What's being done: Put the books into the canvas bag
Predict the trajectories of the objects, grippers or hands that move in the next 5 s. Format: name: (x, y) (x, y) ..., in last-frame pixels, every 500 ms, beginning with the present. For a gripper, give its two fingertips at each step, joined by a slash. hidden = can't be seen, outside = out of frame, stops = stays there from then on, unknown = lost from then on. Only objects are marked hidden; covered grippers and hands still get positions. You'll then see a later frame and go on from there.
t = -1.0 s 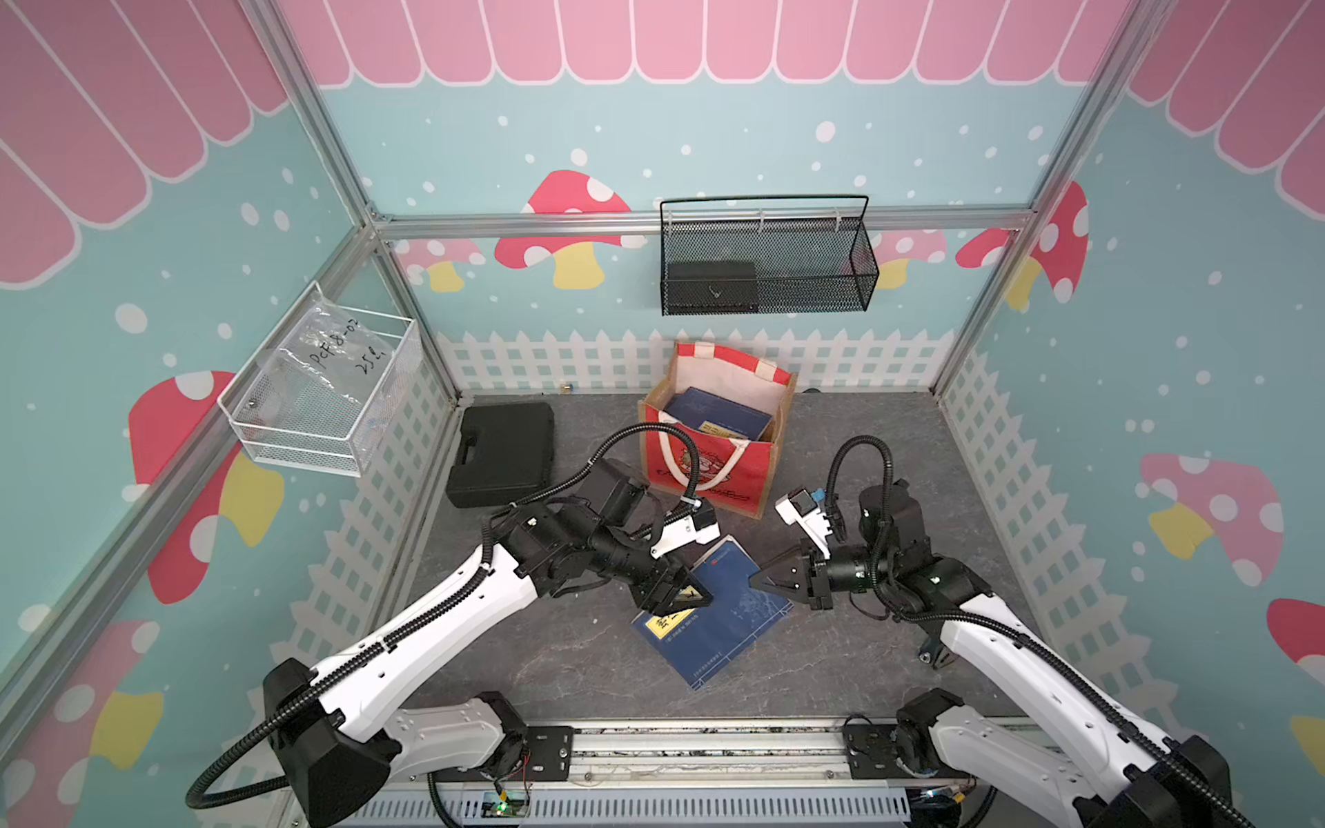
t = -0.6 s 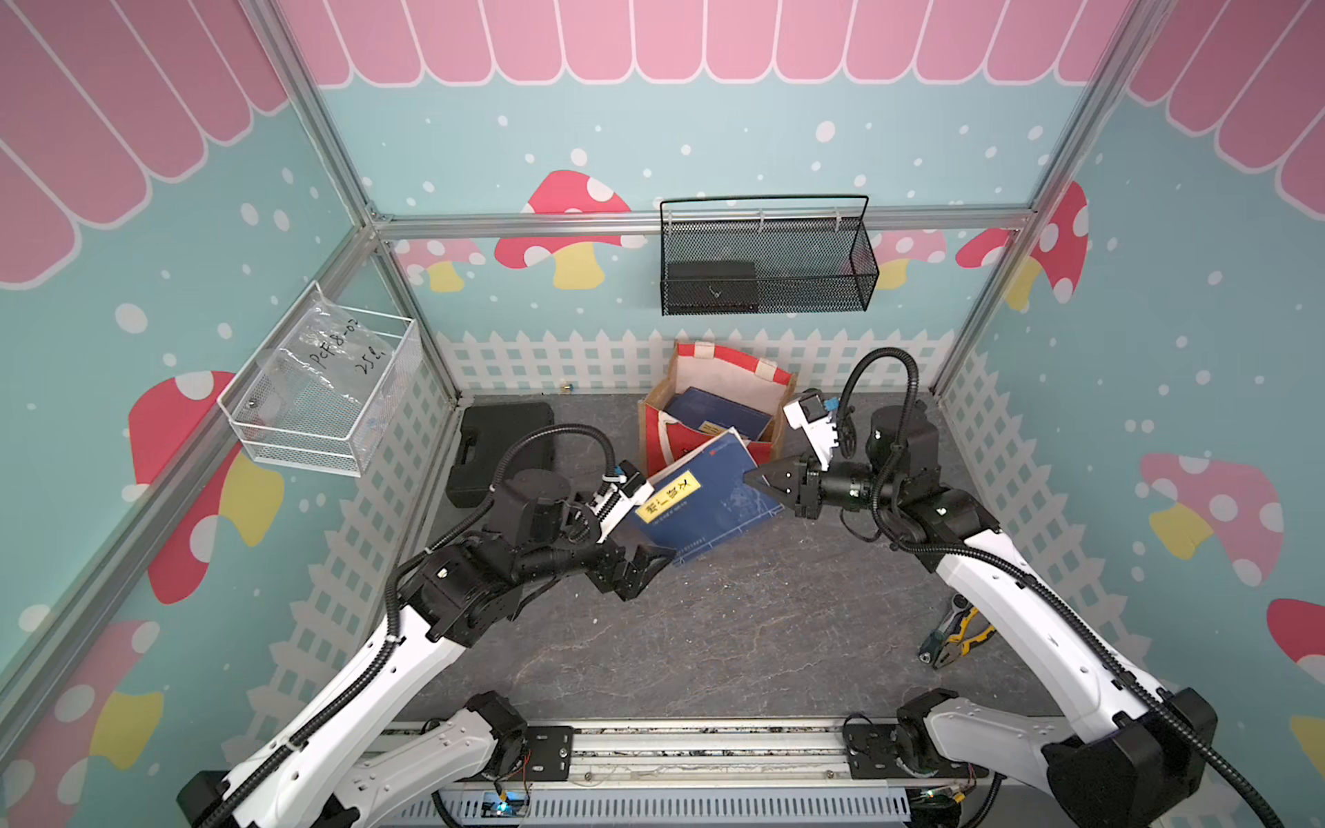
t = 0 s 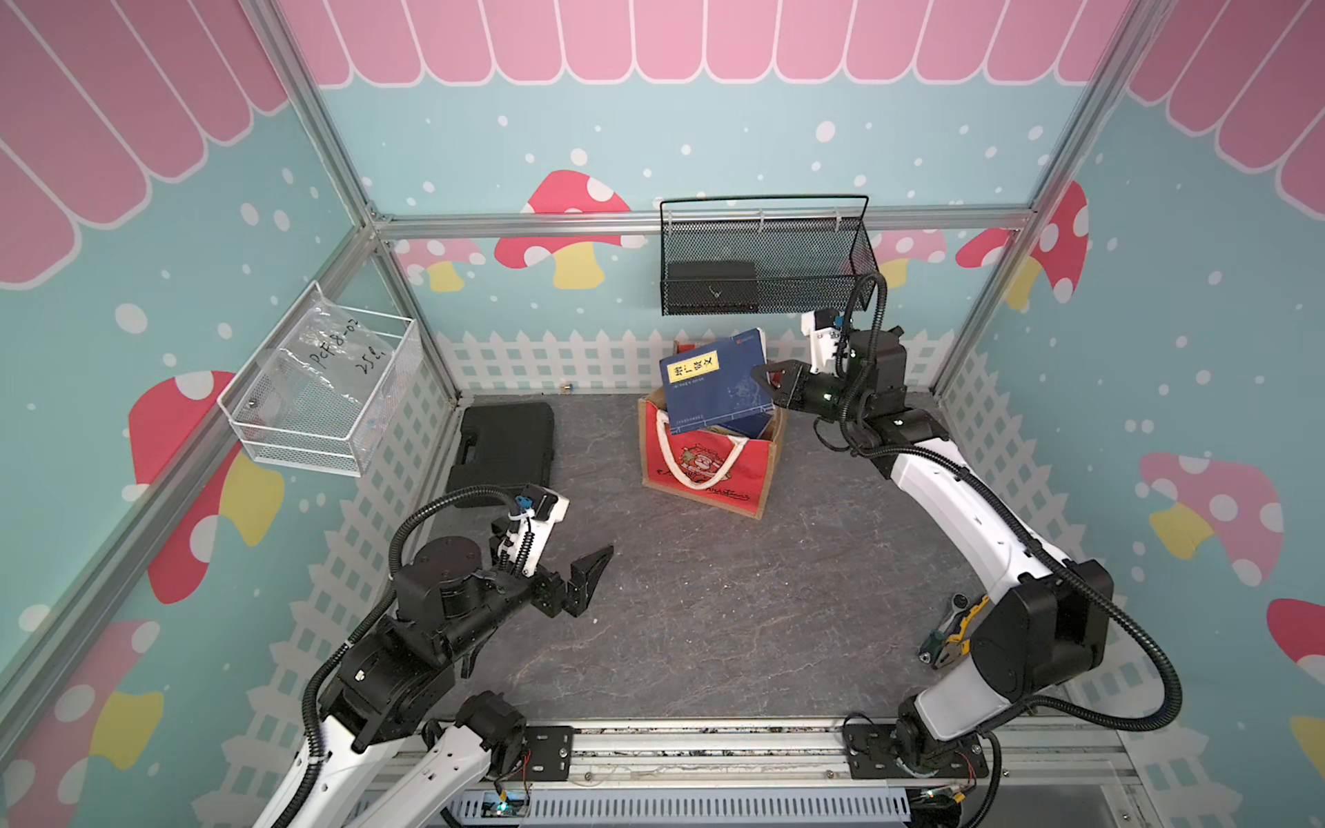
blue book with yellow label: (716, 381) (723, 377) (720, 391) (715, 409) (713, 417) stops
robot's left gripper: (559, 517)/(612, 549) (552, 513)/(606, 546) (551, 512)/(605, 543) (551, 511)/(604, 542) (568, 509)/(619, 534) (558, 492)/(612, 492) (511, 491)/(567, 481) (494, 510)/(545, 497) (491, 494)/(540, 482) (491, 512)/(542, 499) (494, 499)/(546, 487)
robot's right gripper: (755, 370)/(758, 371) (759, 368)/(762, 370) (756, 381)/(759, 384) (738, 390)/(750, 400) (752, 378)/(783, 393) (823, 448)/(882, 453) (850, 507)/(906, 508) (865, 502)/(922, 506) stops

